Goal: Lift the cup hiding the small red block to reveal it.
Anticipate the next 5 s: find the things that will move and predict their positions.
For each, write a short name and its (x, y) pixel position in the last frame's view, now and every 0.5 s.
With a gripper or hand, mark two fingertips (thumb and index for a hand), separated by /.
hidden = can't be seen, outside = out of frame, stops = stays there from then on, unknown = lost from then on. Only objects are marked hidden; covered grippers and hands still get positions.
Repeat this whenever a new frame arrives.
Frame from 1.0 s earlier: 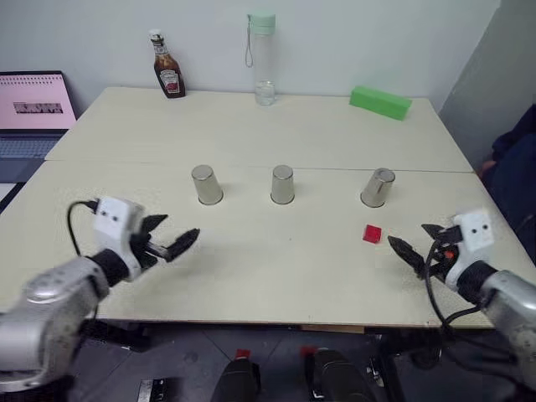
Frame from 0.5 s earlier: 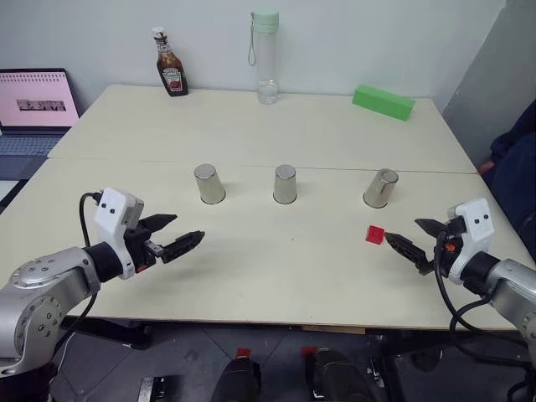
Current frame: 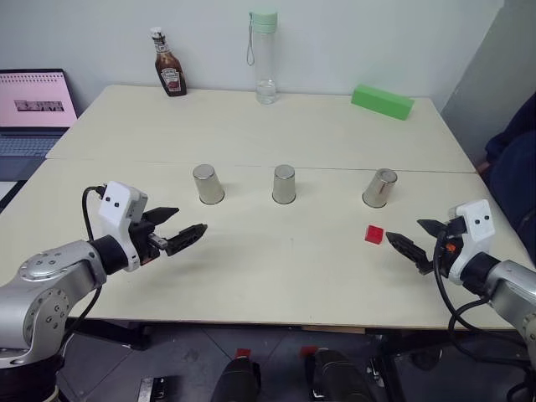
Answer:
steel cup: (379, 188) (379, 188) (381, 188) (379, 216) (381, 188) hidden (284, 184) (285, 184) (285, 184) (290, 184) (286, 176)
steel cup: (284, 184) (284, 184) (284, 184) (284, 184) (289, 186) (342, 191) (397, 189) (389, 191) (389, 191) (394, 192) (395, 193)
left gripper: (179, 209)/(208, 225) (180, 209)/(208, 225) (179, 210)/(206, 226) (177, 207)/(205, 224) (176, 206)/(204, 223) (176, 206)/(204, 223) (176, 205)/(203, 223) (177, 205)/(204, 224) (181, 206)/(208, 226) (249, 182)/(276, 193) (263, 168)/(290, 177)
right gripper: (417, 220)/(386, 232) (416, 221)/(385, 233) (416, 223)/(385, 234) (417, 222)/(386, 233) (415, 222)/(384, 233) (416, 221)/(384, 233) (415, 221)/(383, 232) (411, 221)/(380, 233) (407, 220)/(377, 233) (371, 217)/(345, 242) (367, 212)/(341, 239)
hand on the left: outside (481, 170)/(476, 164) (394, 192)/(364, 192) (392, 223)/(362, 224) (386, 192)/(359, 191) (339, 187)/(315, 182) (311, 193)/(283, 185) (338, 183)/(307, 172) outside outside outside
hand on the right: outside outside outside outside (398, 127)/(392, 142) (341, 178)/(330, 186) (402, 187)/(384, 195) (397, 199)/(378, 204) outside outside outside

